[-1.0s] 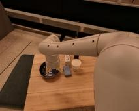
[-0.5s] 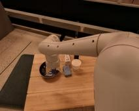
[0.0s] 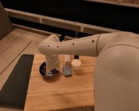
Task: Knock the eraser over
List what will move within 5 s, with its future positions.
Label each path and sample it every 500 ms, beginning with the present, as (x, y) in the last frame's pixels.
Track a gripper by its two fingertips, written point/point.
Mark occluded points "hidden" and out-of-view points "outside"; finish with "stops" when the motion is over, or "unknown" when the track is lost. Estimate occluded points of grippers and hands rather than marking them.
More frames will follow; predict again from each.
robot's right gripper: (49, 73)/(62, 72) (49, 73)/(62, 72) (50, 70)/(64, 69) (54, 65)/(68, 64) (55, 65)/(68, 64) (72, 60)/(84, 61) (79, 57)/(90, 59) (80, 57)/(91, 58) (85, 54)/(97, 54) (82, 56)/(93, 57) (80, 56)/(90, 56)

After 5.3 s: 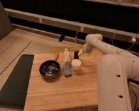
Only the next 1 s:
black eraser: (76, 55) (76, 54) (74, 53)
robot's right gripper: (77, 56)/(87, 56) (78, 54)/(87, 52) (78, 52)/(86, 49)

